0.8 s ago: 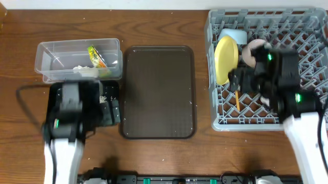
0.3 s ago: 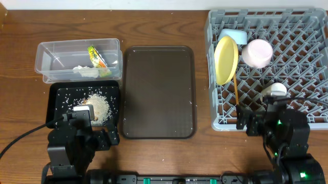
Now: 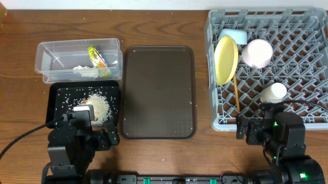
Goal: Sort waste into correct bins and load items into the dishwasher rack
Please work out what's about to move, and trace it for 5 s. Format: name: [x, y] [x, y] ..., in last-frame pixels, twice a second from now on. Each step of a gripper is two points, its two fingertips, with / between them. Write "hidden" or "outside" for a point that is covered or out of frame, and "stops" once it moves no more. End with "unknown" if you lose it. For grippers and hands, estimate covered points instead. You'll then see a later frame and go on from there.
robot's left gripper: [87, 120]/[116, 118] [88, 121]/[116, 118] [88, 121]/[116, 118] [88, 121]/[116, 118] [88, 121]/[116, 118] [88, 121]/[116, 118] [89, 115]/[116, 114] [89, 103]/[116, 103] [87, 106]/[113, 103] stops
robot's right gripper: [237, 118]/[265, 119] [239, 117]/[268, 117] [237, 104]/[266, 101] [233, 107]/[261, 102] stops

